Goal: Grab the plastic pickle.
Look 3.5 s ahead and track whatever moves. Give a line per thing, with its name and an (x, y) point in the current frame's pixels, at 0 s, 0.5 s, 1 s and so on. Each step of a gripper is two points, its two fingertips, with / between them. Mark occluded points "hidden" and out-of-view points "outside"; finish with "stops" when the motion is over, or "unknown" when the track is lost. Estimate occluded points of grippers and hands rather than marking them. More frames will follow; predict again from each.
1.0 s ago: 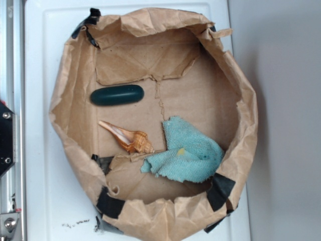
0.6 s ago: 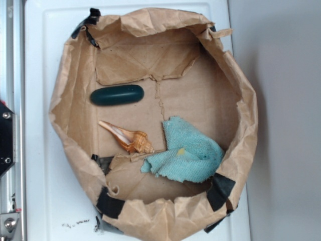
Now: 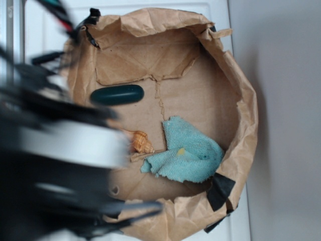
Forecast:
robot's right gripper: (87, 114)/(102, 180) (116, 106)/(129, 164) (116, 106)/(129, 164) (159, 105)/(170, 158) (189, 91)/(195, 140) (164, 71)/(163, 118) (144, 64)/(141, 108) (139, 69)/(135, 108)

